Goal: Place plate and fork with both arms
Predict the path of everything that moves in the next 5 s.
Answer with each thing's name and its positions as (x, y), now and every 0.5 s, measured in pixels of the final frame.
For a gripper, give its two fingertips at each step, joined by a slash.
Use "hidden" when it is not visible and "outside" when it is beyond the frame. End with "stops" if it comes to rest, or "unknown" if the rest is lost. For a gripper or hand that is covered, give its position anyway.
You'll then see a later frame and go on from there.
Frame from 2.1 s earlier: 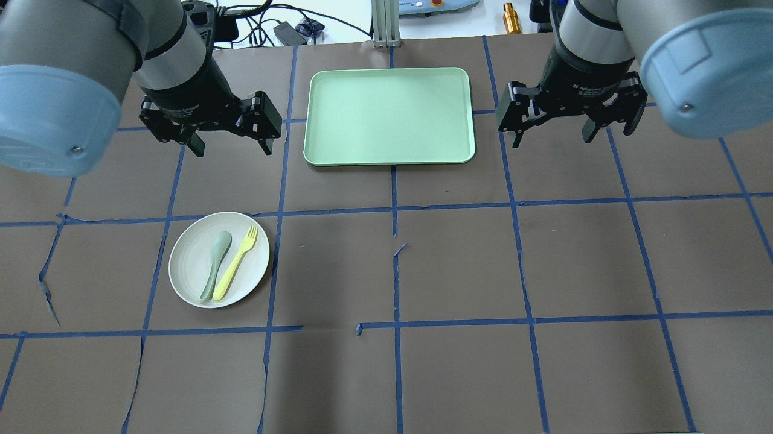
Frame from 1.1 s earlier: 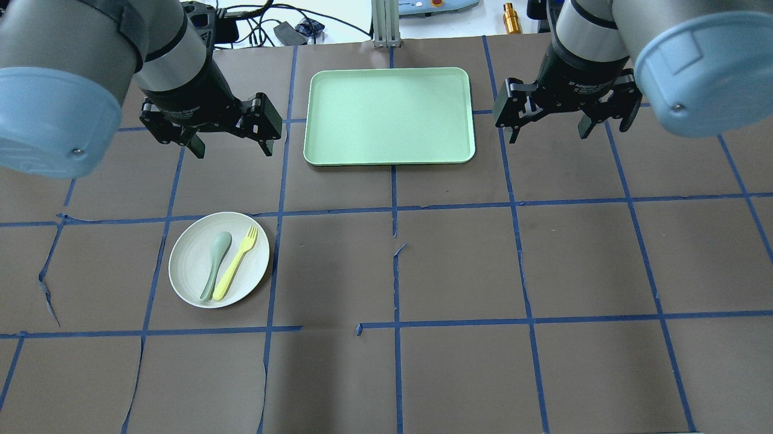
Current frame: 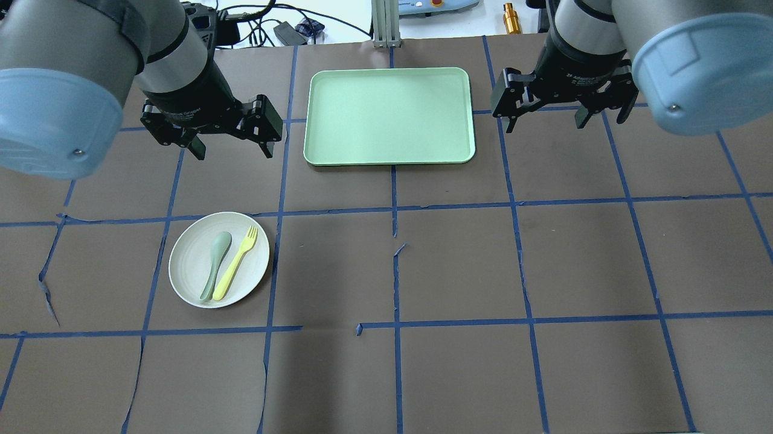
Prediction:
white plate: (219, 259) (219, 259) (219, 259) (219, 259) (219, 259) (219, 259) (218, 259) (215, 254) (221, 221) (239, 193) (278, 146)
yellow fork: (236, 263) (236, 263) (236, 263) (236, 263) (236, 263) (236, 263) (234, 263) (230, 260) (238, 225) (256, 199) (294, 152)
pale green spoon: (216, 264) (216, 264) (216, 264) (216, 264) (216, 264) (216, 264) (215, 264) (211, 260) (217, 228) (236, 201) (274, 153)
robot's left gripper: (206, 155)/(268, 152) (205, 158)/(267, 156) (175, 194)/(231, 191) (153, 230)/(198, 228) (153, 267)/(192, 265) (161, 271)/(184, 269) (173, 267)/(176, 266) (169, 259)/(172, 258) (173, 227)/(175, 226) (193, 189)/(194, 188) (233, 148)/(235, 148)

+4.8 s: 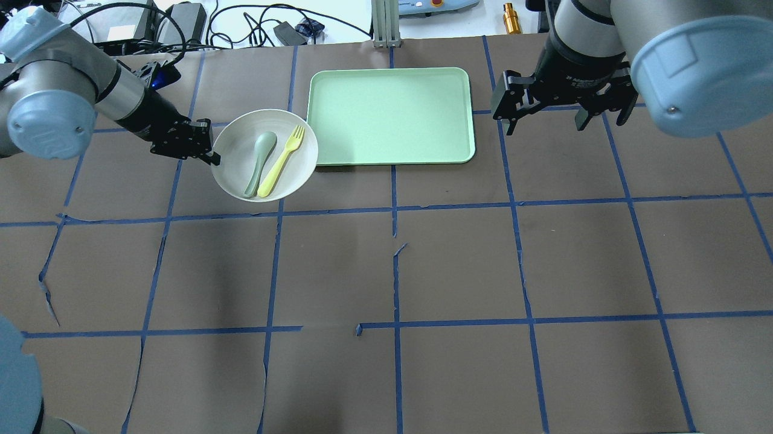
white plate: (265, 156) (303, 128) (340, 102) (360, 99) (379, 97) (388, 103) (390, 105) (390, 108) stops
yellow fork: (281, 162) (317, 134) (352, 108) (372, 104) (391, 102) (399, 106) (400, 111) stops
pale green spoon: (261, 163) (298, 136) (334, 111) (354, 108) (373, 106) (381, 110) (383, 114) stops
robot's left gripper: (216, 163)/(217, 162) (264, 128)/(266, 127) (299, 107)/(300, 107) (325, 104)/(326, 103) (336, 107)/(337, 106) (343, 112)/(345, 111) (346, 116)/(347, 115) (346, 117)/(348, 116) (346, 118)/(348, 118) (335, 125)/(353, 118) (291, 118)/(327, 105)

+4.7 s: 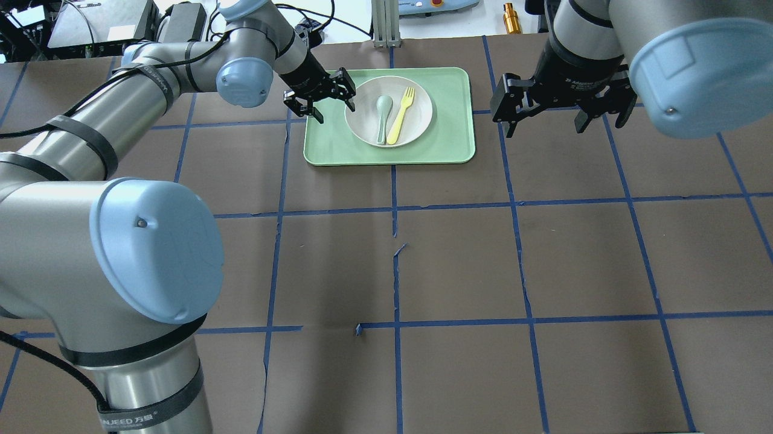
robot's left gripper: (325, 121)/(350, 111) (265, 123)/(305, 112) (205, 125)/(258, 120) (201, 134)/(262, 132) (201, 144)/(263, 143) (203, 149)/(264, 148) (204, 158)/(265, 158) (205, 165)/(265, 165) (205, 170)/(265, 170) stops
robot's right gripper: (512, 131)/(577, 127) (512, 131)/(577, 127) (512, 131)/(577, 128) (512, 131)/(577, 127) (509, 128)/(573, 124) (468, 114)/(522, 111) (425, 100)/(470, 96) (409, 96)/(450, 98) (399, 85)/(434, 95) (392, 93)/(420, 105) (396, 99)/(413, 106)

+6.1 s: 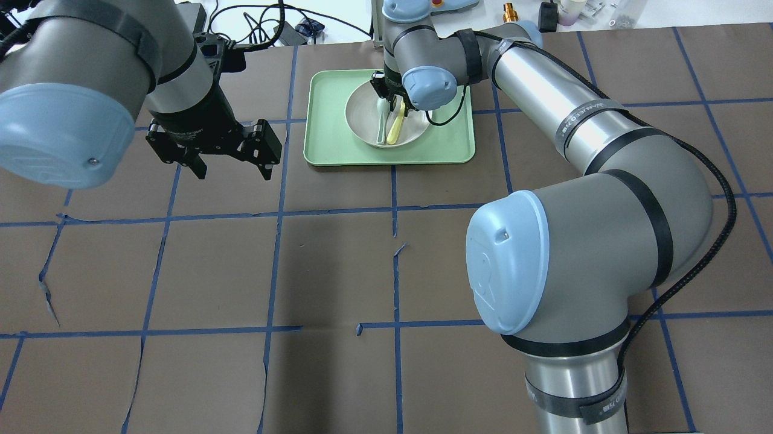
yellow fork: (401, 116) (400, 116) (400, 110) (413, 108) (439, 115) (453, 119) stops
robot's right gripper: (398, 106)/(411, 111) (402, 111)/(410, 114) (403, 107)/(409, 109) (406, 104)/(413, 105) (435, 114)/(441, 114) (453, 115)/(460, 114) (451, 113)/(458, 113) (441, 110)/(466, 109) (461, 98)/(505, 95) (510, 123)/(567, 122) (532, 157)/(597, 156)

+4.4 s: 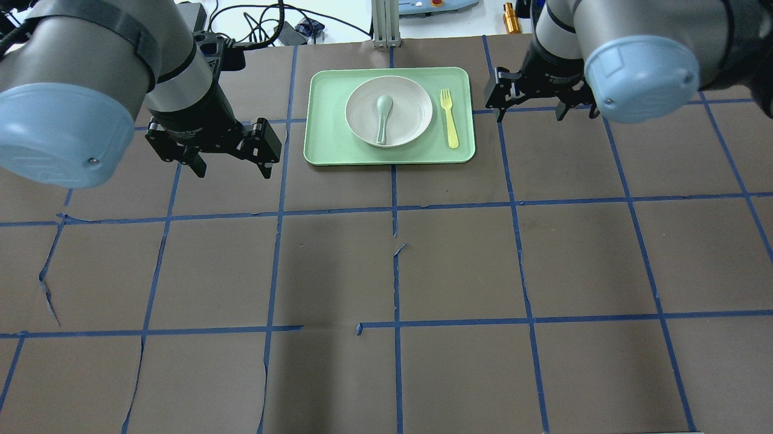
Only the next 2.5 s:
robot's left gripper: (206, 173)/(266, 173) (205, 174)/(265, 174) (196, 163)/(259, 162) stops
robot's right gripper: (501, 115)/(556, 113) (531, 155)/(595, 154) (532, 157)/(598, 156) (517, 140)/(582, 140) (517, 141)/(583, 140) (517, 132)/(582, 131)

